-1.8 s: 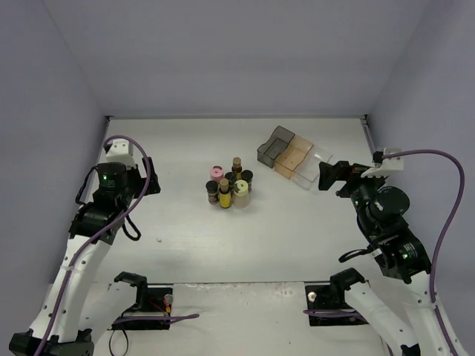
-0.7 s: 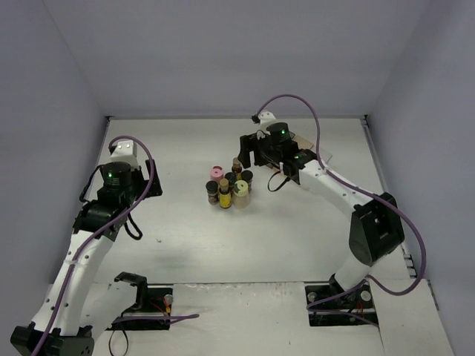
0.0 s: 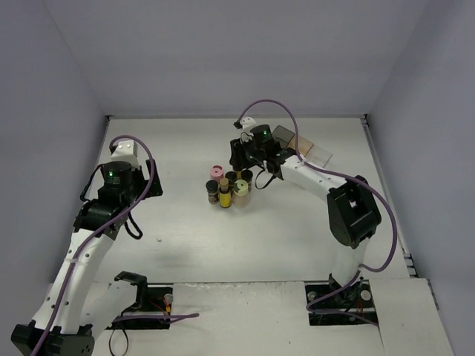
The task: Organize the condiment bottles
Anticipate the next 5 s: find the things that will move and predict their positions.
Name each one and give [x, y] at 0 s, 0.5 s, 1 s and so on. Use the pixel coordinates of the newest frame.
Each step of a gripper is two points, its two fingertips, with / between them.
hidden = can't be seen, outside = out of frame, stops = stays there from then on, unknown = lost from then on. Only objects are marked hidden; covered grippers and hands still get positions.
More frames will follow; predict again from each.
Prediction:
yellow-label bottle with tan cap: [237, 171] [242, 157] [268, 131] [280, 127] [282, 132] [282, 132] [282, 132] [282, 132] [282, 132] [282, 132] hidden
yellow-label bottle with tan cap: [225, 194] [225, 194] [225, 194] [225, 194] [225, 194] [225, 194] [225, 194] [225, 194] [225, 194] [224, 195] [229, 171]
right gripper: [235, 169]/[242, 168] [239, 157]/[246, 155] [265, 131]/[272, 130] [277, 126]/[284, 126] [279, 130]/[287, 131] [277, 131]/[288, 131] [272, 130]/[286, 131] [245, 169]/[259, 166] [228, 193]/[242, 189] [224, 196]/[233, 196] [229, 169]/[238, 177]

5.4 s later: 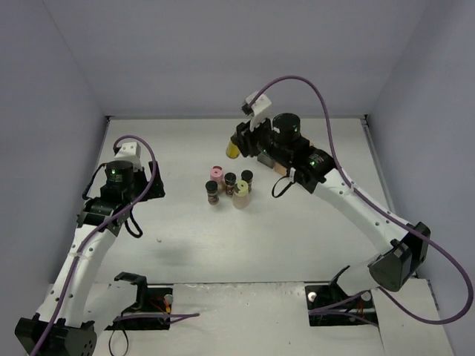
yellow-label bottle with tan cap: [235, 145] [256, 137] [267, 140] [273, 142] stops
shaker with pale yellow lid: [241, 194] [241, 194] [241, 194] [241, 194] [241, 194] [241, 194] [241, 194] [240, 194] [252, 186] [278, 165] [303, 142]
right gripper: [234, 142]/[245, 155] [254, 135]/[263, 144] [265, 140]/[272, 144] [270, 142]/[279, 143] [265, 146]/[278, 145] [242, 187]/[256, 183] [240, 204]/[254, 200] [240, 204]/[250, 201] [250, 197]/[260, 196] [274, 175]/[285, 176] [297, 149]/[308, 152]

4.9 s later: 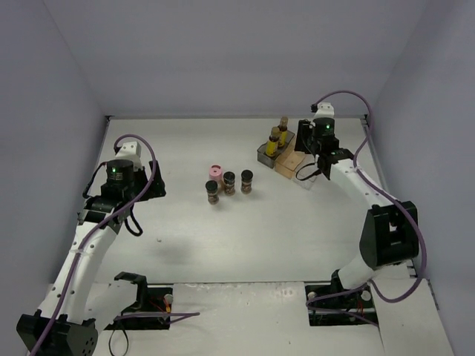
shaker with pink lid: [216, 179] [216, 179] [216, 179] [216, 179] [216, 179] [216, 179] [216, 179] [225, 170] [246, 149] [277, 140] [283, 151]
right gripper: [297, 151]/[308, 154] [297, 146]/[309, 149] [293, 152]/[305, 155] [290, 144]/[305, 147] [248, 159]/[262, 157] [214, 174]/[228, 169] [208, 182]/[222, 177] [220, 172]/[230, 169] [241, 152]/[252, 151] [270, 143]/[282, 144] [277, 152]/[288, 154]

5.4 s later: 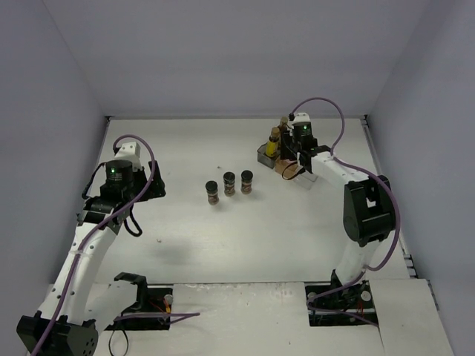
spice jar with black lid: [246, 182] [246, 182] [246, 182] [246, 181] [264, 169] [300, 148] [316, 147] [317, 151] [317, 155] hidden [318, 155]
right gripper: [282, 159]/[293, 161] [276, 159]/[291, 161] [255, 175]/[270, 174] [245, 185]/[255, 182] [261, 174]/[269, 174] [296, 153]/[304, 155] [310, 149]/[320, 153] [308, 151]/[320, 156] [305, 150]/[318, 156] [266, 155]/[282, 156] [235, 180]/[249, 177]

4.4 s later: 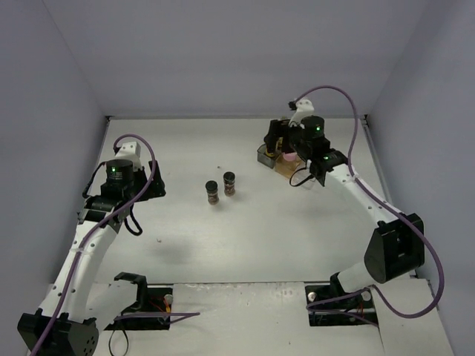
spice jar with black lid: [229, 183] [229, 183] [230, 183] [252, 171] [296, 155] [315, 156] [313, 161] stops
right gripper: [269, 152]/[285, 154] [238, 178]/[252, 174] [226, 188]/[236, 184] [249, 176]/[256, 175] [291, 159]/[300, 161] [309, 157]/[319, 161] [307, 161]/[317, 166] [301, 157]/[314, 161] [264, 173]/[279, 173] [220, 199]/[233, 193] [218, 197]/[227, 193]

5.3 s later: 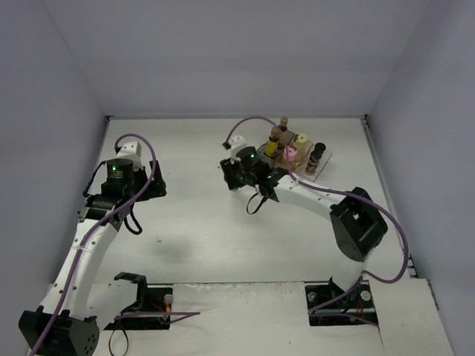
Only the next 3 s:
spice jar with black lid: [232, 182] [293, 161] [307, 164] [310, 168] stops
right gripper: [230, 189]/[238, 187] [288, 166]/[297, 168] [302, 166]/[311, 170] [299, 167]/[311, 173] [306, 165]/[322, 172] [328, 179]/[344, 187] [338, 197]/[355, 205]

